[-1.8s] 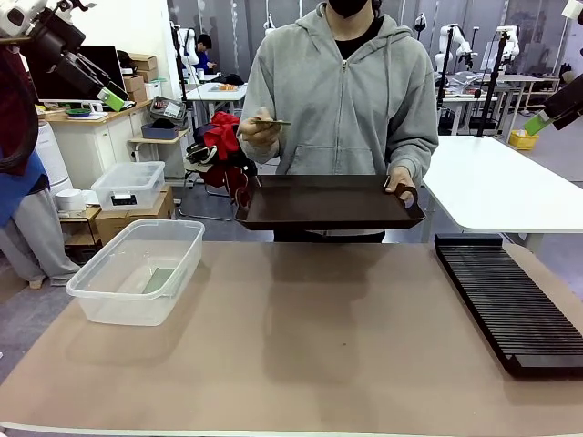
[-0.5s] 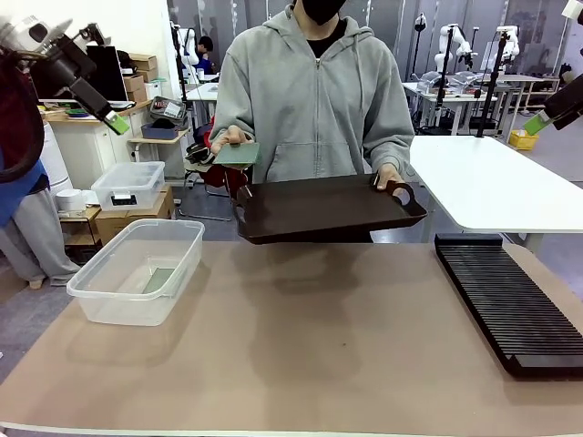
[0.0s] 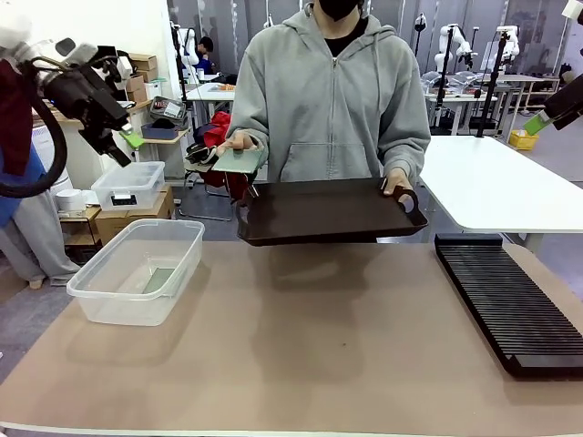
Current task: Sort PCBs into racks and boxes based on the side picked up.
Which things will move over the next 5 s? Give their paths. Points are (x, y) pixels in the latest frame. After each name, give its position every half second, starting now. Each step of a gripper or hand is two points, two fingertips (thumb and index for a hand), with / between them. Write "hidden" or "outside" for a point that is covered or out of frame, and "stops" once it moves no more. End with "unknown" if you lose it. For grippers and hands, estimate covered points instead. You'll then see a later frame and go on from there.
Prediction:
hand on the left: (237, 147)/(219, 156) (236, 154)/(217, 161) (235, 154)/(216, 161) (233, 154)/(214, 160) (232, 152)/(214, 160) (230, 152)/(214, 158) (230, 151)/(213, 157) (230, 148)/(213, 152) (230, 145)/(213, 147) (230, 144)/(213, 145) (234, 152)/(217, 155)
robot's left gripper: (140, 148)/(129, 165) (166, 143)/(153, 169) (169, 143)/(156, 169) (196, 139)/(188, 173) (201, 136)/(193, 171) (218, 137)/(213, 175) (232, 147)/(231, 166) (233, 158)/(233, 161) stops

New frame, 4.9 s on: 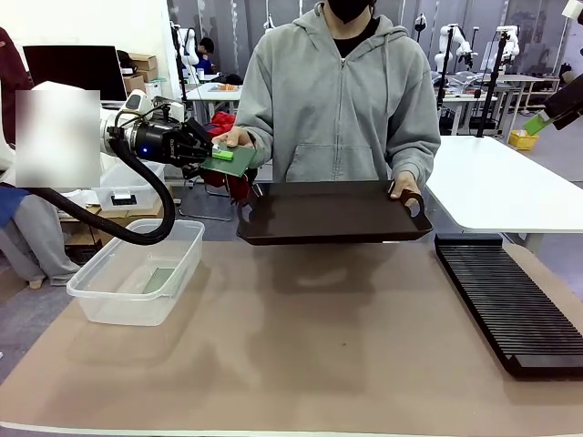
green circuit board: (229, 159) (228, 159) (228, 158) (222, 163) (196, 185) (169, 207) (152, 229) (151, 249) (155, 262) (157, 268) (155, 273)
hand on the left: (230, 145)/(213, 146) (248, 183)/(233, 193) (251, 192)/(238, 201) (251, 193)/(240, 200) (256, 195)/(245, 201) (261, 197)/(249, 202) (264, 199)/(251, 203) stops
robot's left gripper: (233, 160)/(233, 161) (233, 160)/(233, 161) (233, 160)/(233, 161) (233, 160)/(233, 161) (216, 169)/(216, 170) (174, 197)/(174, 198) (151, 235)/(150, 236) (150, 251)/(149, 251) (158, 265)/(157, 265) (159, 273)/(159, 273) (163, 279)/(155, 281)

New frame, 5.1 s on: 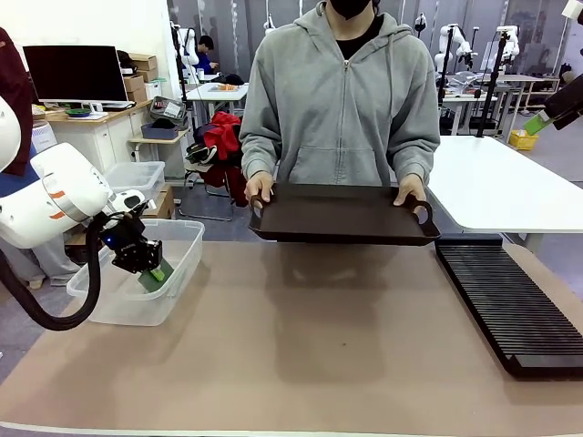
green circuit board: (155, 274) (154, 279) (154, 284) (154, 286) (154, 286) (154, 286) (154, 286) (154, 286) (154, 286) (153, 286) (153, 274)
dark brown tray: (343, 214) (345, 215) (346, 215) (346, 216) (345, 216) (345, 220) (341, 244) (337, 272) (337, 275) stops
hand on the left: (266, 200)/(253, 204) (267, 201)/(254, 205) (268, 202)/(255, 205) (267, 202)/(254, 206) (267, 203)/(254, 206) (266, 207)/(253, 210) (266, 230)/(252, 232) (265, 258)/(251, 258) (218, 263)/(193, 266) (170, 268)/(136, 275) (169, 271)/(144, 265)
hand on the right: (396, 204)/(416, 209) (397, 204)/(417, 210) (399, 205)/(418, 210) (398, 205)/(418, 210) (398, 206)/(418, 210) (397, 209)/(417, 214) (397, 231)/(413, 232) (396, 258)/(409, 254) (402, 246)/(410, 249) (407, 235)/(412, 244) (411, 227)/(406, 235)
robot's left gripper: (164, 279)/(153, 282) (164, 269)/(139, 277) (159, 256)/(131, 262) (160, 244)/(131, 248) (160, 245)/(132, 248) (160, 244)/(131, 248) (156, 233)/(128, 234) (157, 192)/(134, 190) (163, 160)/(150, 154) (158, 154)/(150, 144) (156, 154)/(147, 143)

